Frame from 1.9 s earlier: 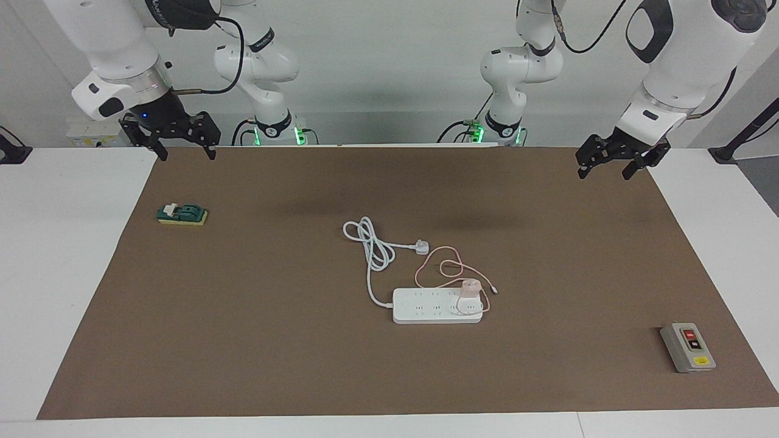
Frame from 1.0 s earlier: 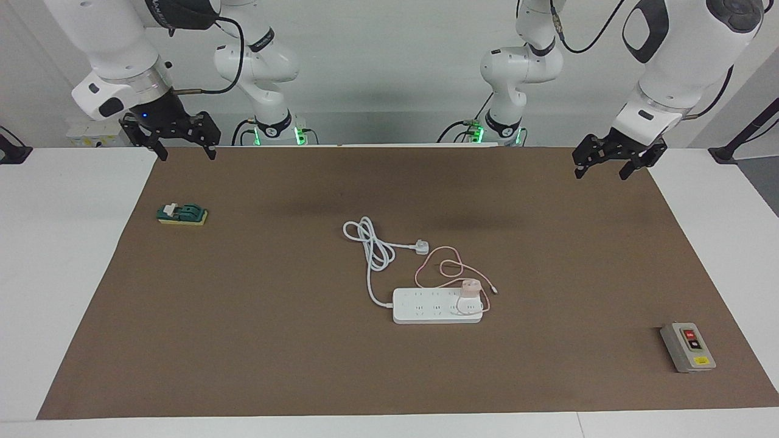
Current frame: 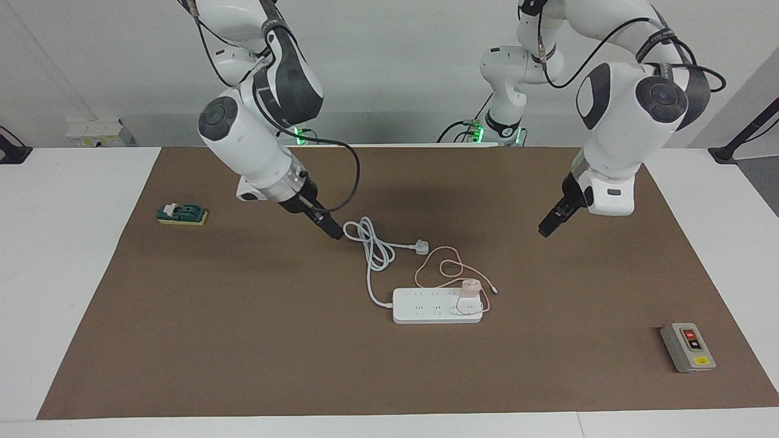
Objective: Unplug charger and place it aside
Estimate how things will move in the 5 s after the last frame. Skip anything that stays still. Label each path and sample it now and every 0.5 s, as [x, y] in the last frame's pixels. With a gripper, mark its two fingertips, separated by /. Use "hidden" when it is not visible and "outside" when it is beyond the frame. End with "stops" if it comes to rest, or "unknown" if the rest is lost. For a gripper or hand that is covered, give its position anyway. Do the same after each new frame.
robot's left gripper: [547, 232]/[569, 210] [522, 291]/[522, 256] [491, 310]/[480, 277] [484, 304]/[474, 272] [475, 299]/[468, 272] [474, 294]/[471, 283] stops
robot's right gripper: [317, 213]/[337, 234] [375, 260]/[384, 291] [408, 289]/[412, 322] [414, 289]/[419, 322] [410, 287]/[415, 320] [409, 289]/[414, 323] [412, 291]/[417, 324] [414, 291]/[419, 324] [402, 293]/[407, 327] stops

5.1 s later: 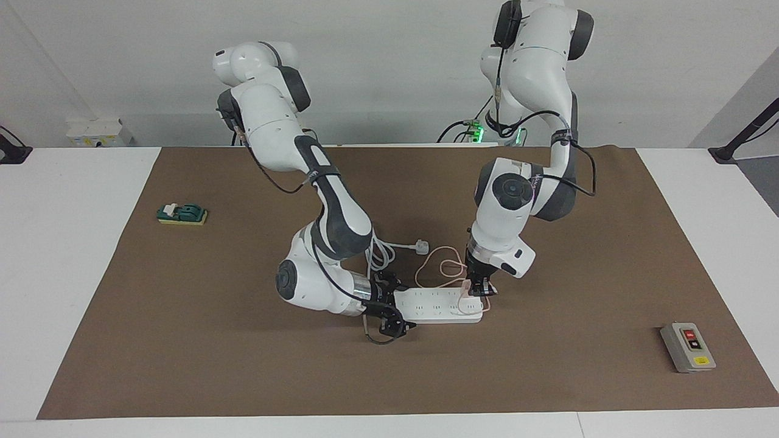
pink charger with cable: [470, 290] [470, 290] [470, 290] [470, 290] [470, 290] [470, 290] [470, 290] [501, 278] [556, 257] [610, 245] [623, 245]
robot's left gripper: [474, 294]/[471, 283] [474, 294]/[471, 283] [474, 294]/[471, 283] [474, 294]/[471, 283] [474, 294]/[471, 283] [474, 294]/[471, 283] [474, 294]/[471, 283] [499, 285]/[495, 274] [556, 258]/[553, 247] [626, 248]/[624, 237] [624, 253]/[624, 243]
robot's right gripper: [406, 291]/[412, 324] [407, 287]/[414, 321] [409, 286]/[415, 320] [414, 287]/[421, 321] [415, 288]/[423, 321] [417, 289]/[424, 321] [417, 289]/[424, 321] [416, 290]/[423, 321] [416, 290]/[423, 321] [414, 290]/[422, 322] [384, 293]/[389, 329]

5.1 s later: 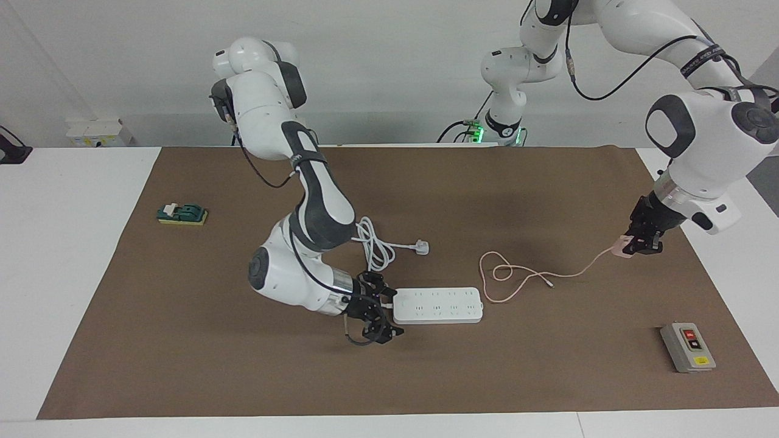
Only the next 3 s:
pink charger with cable: [623, 246] [611, 248] [606, 258] [601, 266] stops
robot's left gripper: [619, 253]/[620, 243] [619, 249]/[620, 239] [628, 243]/[635, 216] [618, 187]/[648, 173] [596, 160]/[634, 155] [593, 165]/[631, 161] [591, 164]/[629, 161]
robot's right gripper: [372, 287]/[378, 323] [295, 242]/[311, 272] [195, 207]/[234, 218] [132, 160]/[180, 160] [141, 145]/[186, 147] stops

